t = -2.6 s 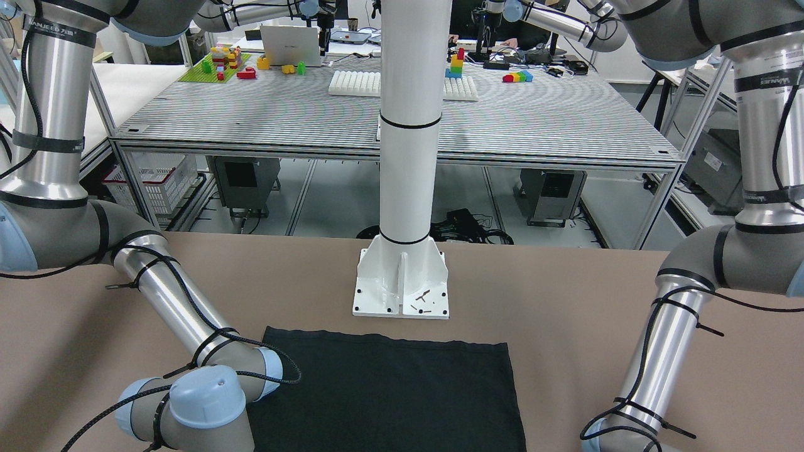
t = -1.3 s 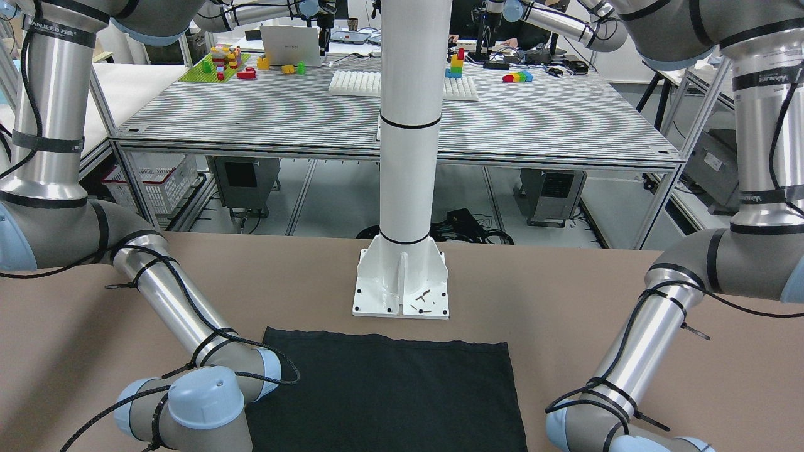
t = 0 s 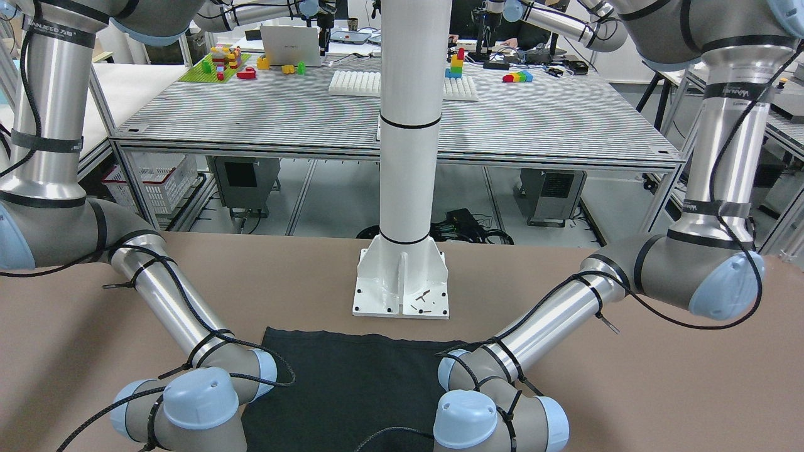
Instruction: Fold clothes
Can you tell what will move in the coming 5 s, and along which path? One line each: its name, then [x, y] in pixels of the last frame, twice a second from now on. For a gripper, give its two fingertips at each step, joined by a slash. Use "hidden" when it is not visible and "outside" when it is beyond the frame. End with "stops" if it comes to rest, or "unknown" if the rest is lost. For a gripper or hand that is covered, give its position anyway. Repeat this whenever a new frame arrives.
left gripper: outside outside outside outside outside outside [227, 353]/[263, 344] [246, 347]/[272, 341] [266, 342]/[282, 338] [274, 337]/[284, 334] [281, 331]/[286, 329]
right gripper: outside outside outside outside outside outside [490, 401]/[535, 416] [488, 401]/[533, 416] [486, 401]/[532, 416] [487, 381]/[530, 398] [487, 360]/[528, 379]

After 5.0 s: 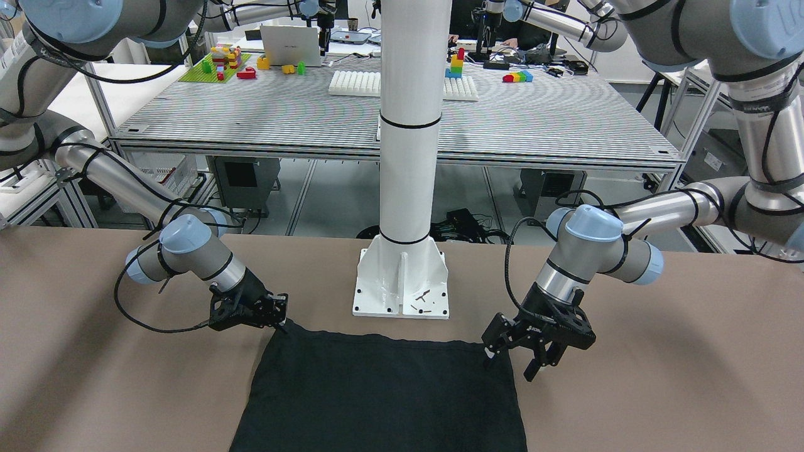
black T-shirt: [381, 401] [381, 401] [381, 401] [381, 401] [381, 401] [380, 399] [378, 397] [375, 382] [371, 363] [368, 353] [366, 378]
left gripper: [281, 331]/[286, 329] [281, 331]/[286, 329] [281, 332]/[287, 329] [282, 332]/[287, 330] [283, 333]/[288, 330] [278, 330]/[283, 327] [274, 327]/[277, 325] [268, 300]/[270, 297] [261, 267]/[262, 264] [250, 252]/[251, 248] [219, 308]/[221, 304]
right gripper: [487, 360]/[528, 379] [489, 352]/[526, 371] [491, 344]/[525, 363] [489, 346]/[521, 361] [486, 348]/[517, 359] [484, 341]/[503, 348] [483, 333]/[490, 336] [484, 310]/[488, 313] [486, 284]/[488, 287] [490, 271]/[491, 275] [503, 319]/[505, 323]

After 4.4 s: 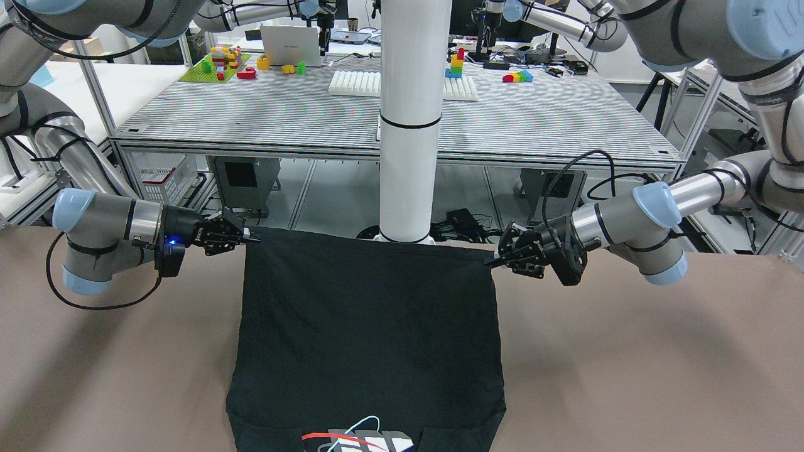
black T-shirt: [368, 348] [367, 373] [365, 398] [364, 421] [362, 431] [361, 439] stops
left gripper: [256, 241]/[256, 237] [225, 297]/[226, 293] [193, 354]/[196, 349] [164, 406]/[170, 401] [149, 432]/[165, 430] [138, 451]/[161, 451] outside outside outside outside [198, 445]/[220, 440]
right gripper: [487, 262]/[489, 266] [500, 310]/[503, 314] [513, 357]/[517, 361] [525, 402]/[531, 406] [531, 430]/[546, 432] [535, 451]/[558, 451] outside outside outside outside outside

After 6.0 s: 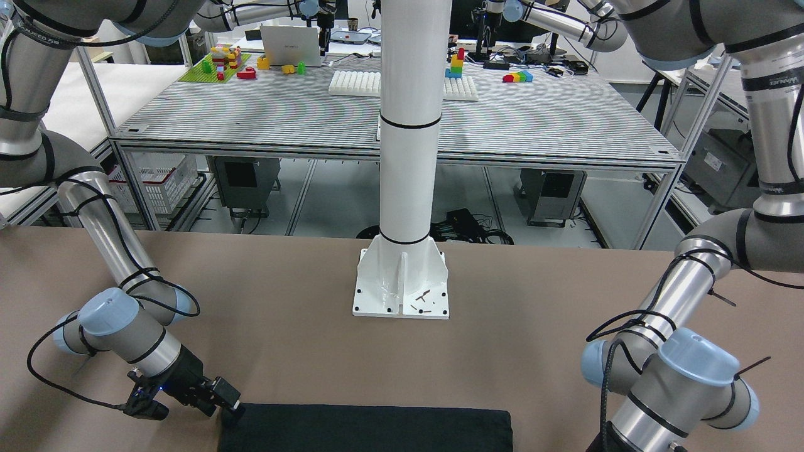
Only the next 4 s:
black T-shirt: [363, 439] [363, 439] [358, 433] [352, 426] [349, 419] [355, 411] [361, 403] stops
left gripper: [226, 417]/[241, 409] [238, 414]/[246, 409] [253, 389]/[259, 384] [268, 363]/[273, 359] [282, 341]/[288, 336] [293, 331]/[308, 320] [304, 321]/[328, 303] [289, 353]/[318, 334] [267, 395]/[302, 376]

